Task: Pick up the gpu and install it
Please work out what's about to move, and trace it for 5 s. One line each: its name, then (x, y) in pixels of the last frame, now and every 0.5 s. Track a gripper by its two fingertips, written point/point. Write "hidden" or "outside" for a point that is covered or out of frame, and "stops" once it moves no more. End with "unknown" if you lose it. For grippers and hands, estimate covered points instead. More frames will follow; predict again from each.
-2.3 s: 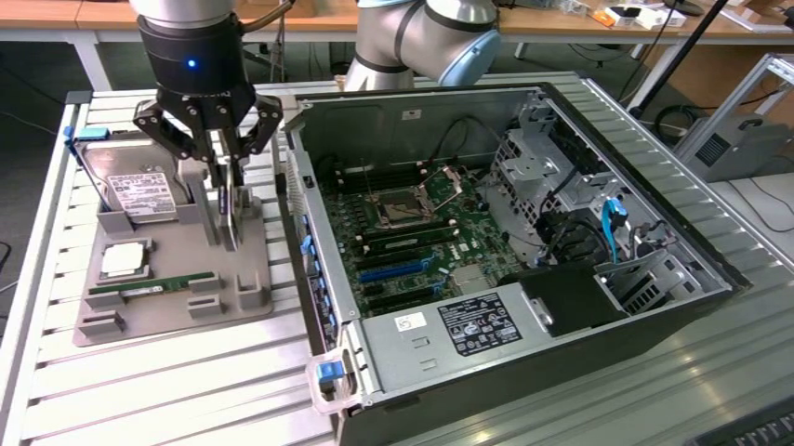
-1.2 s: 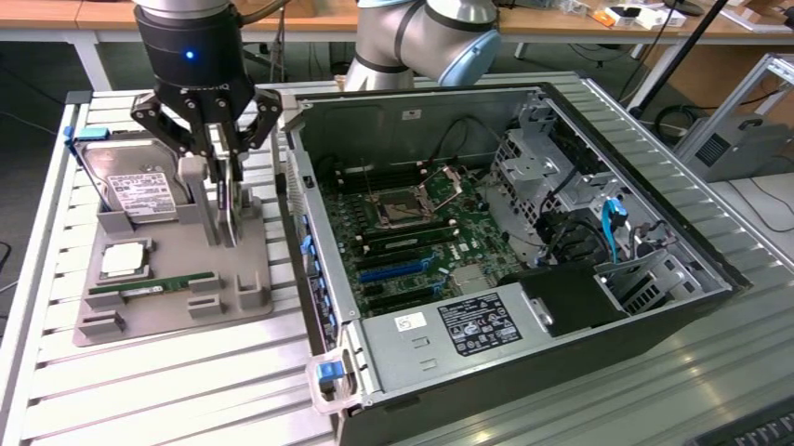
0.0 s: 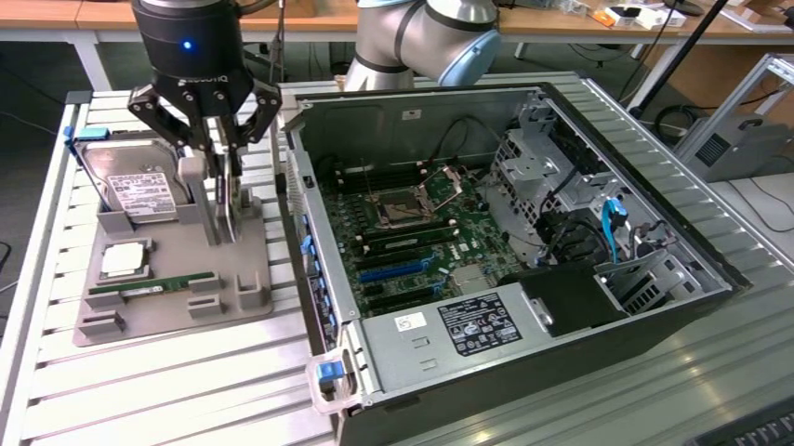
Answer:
graphics card: (227, 196) (227, 194) (226, 192) (226, 191) (225, 189) (225, 187) (225, 186) stops
gripper: (235, 169)/(218, 170) (234, 167)/(218, 168) (234, 164)/(217, 165) (233, 162)/(216, 163) (233, 160)/(216, 162) (233, 159)/(216, 160) (232, 157)/(215, 158) stops

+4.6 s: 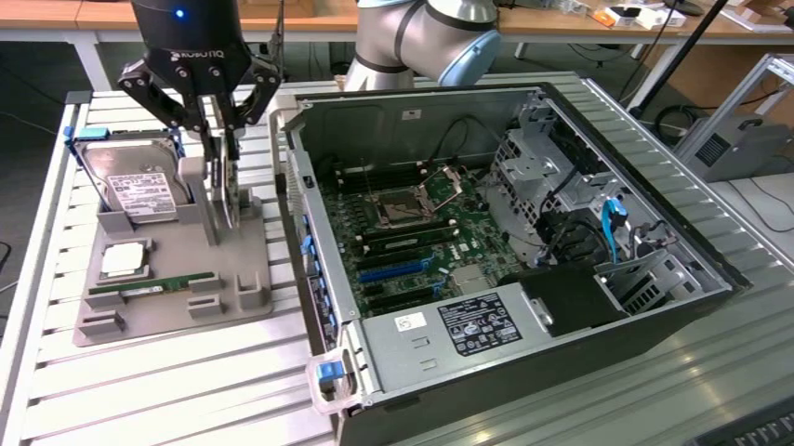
graphics card: (223, 181) (223, 180) (222, 178) (222, 176) (222, 175) (221, 173) (221, 171) (220, 169) (220, 167) stops
gripper: (231, 153)/(214, 154) (231, 151)/(214, 152) (231, 149)/(213, 150) (230, 147)/(213, 148) (230, 145)/(212, 146) (230, 143)/(212, 144) (229, 141)/(211, 143) (229, 140)/(211, 141) (228, 138)/(211, 139) stops

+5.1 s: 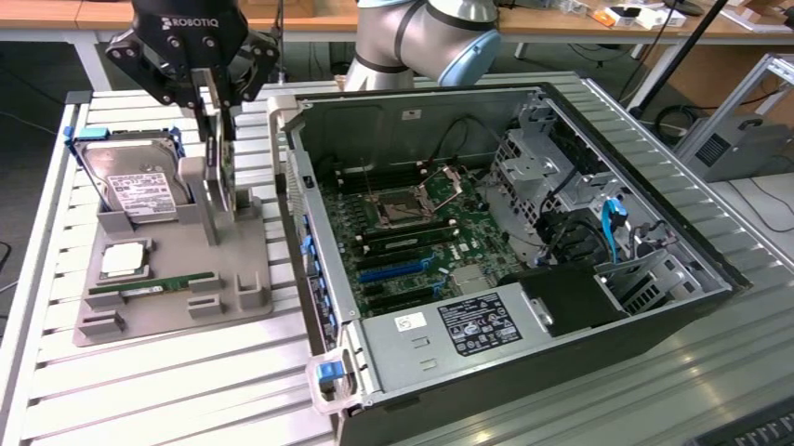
graphics card: (218, 162) (218, 160) (218, 158) (217, 156) (217, 155) (216, 154) (216, 152) (216, 150) (215, 147) (214, 144) (213, 140)
gripper: (228, 133)/(209, 134) (227, 131)/(209, 132) (227, 129)/(208, 130) (226, 126)/(208, 128) (226, 125)/(207, 126) (226, 124)/(207, 125) (225, 122)/(207, 123) (225, 121)/(206, 122) (225, 118)/(206, 119) (224, 114)/(205, 115) (223, 109)/(204, 110)

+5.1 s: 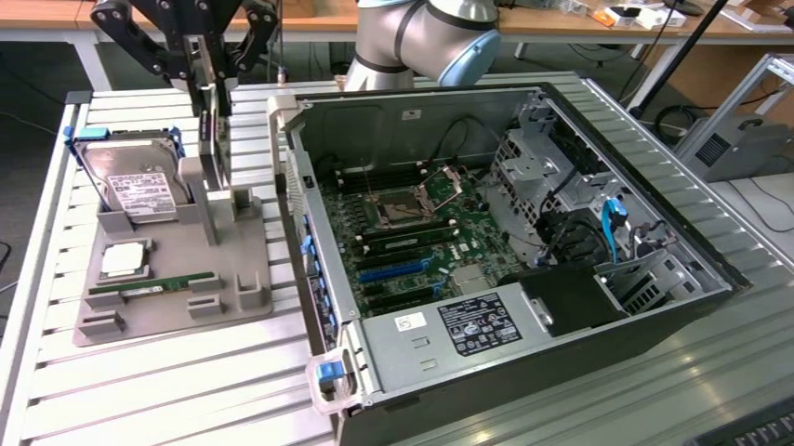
graphics card: (212, 139) (212, 138) (213, 138) (215, 138) (218, 139) (221, 140) (224, 140) (227, 140) (230, 140) stops
gripper: (223, 108)/(203, 109) (222, 106)/(203, 107) (223, 107)/(203, 108) (225, 109)/(206, 110) (228, 110)/(209, 111) (231, 110)/(211, 111) (233, 110)/(214, 111) (235, 110)/(216, 111) (238, 110)/(218, 111) stops

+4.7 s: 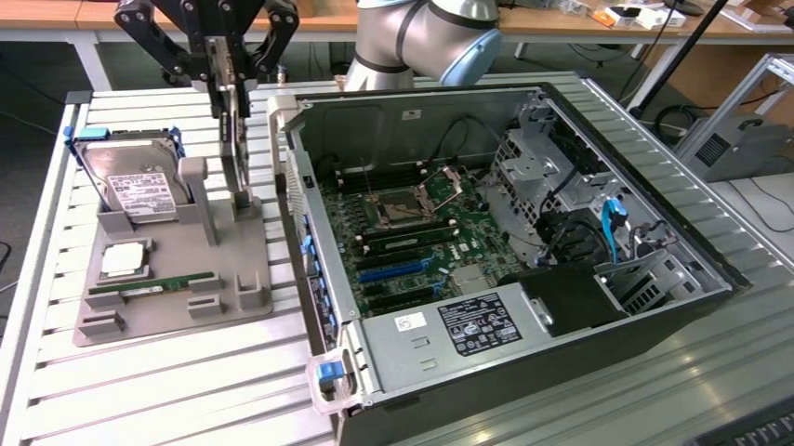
graphics card: (233, 140) (237, 140) (240, 140) (243, 140) (247, 139) (250, 139) (254, 139) (259, 139) (263, 139) (267, 139) (270, 139)
gripper: (242, 110)/(222, 111) (244, 110)/(225, 111) (248, 110)/(228, 111) (250, 110)/(231, 111) (254, 110)/(235, 111) (257, 110)/(238, 111) (260, 110)/(241, 111) (264, 110)/(245, 111) (268, 110)/(249, 110) (271, 109)/(252, 110) (275, 109)/(256, 110)

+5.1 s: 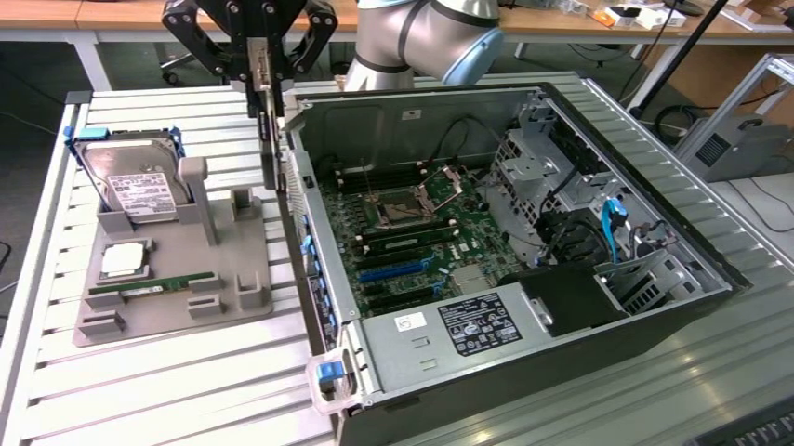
graphics card: (270, 139) (275, 138) (279, 138) (283, 138) (286, 138) (289, 137) (292, 137) (295, 136) stops
gripper: (275, 109)/(257, 110) (279, 109)/(261, 110) (283, 109)/(265, 110) (286, 109)/(268, 109) (290, 108)/(272, 109) (293, 108)/(275, 109) (296, 108)/(278, 109) (299, 108)/(281, 109) stops

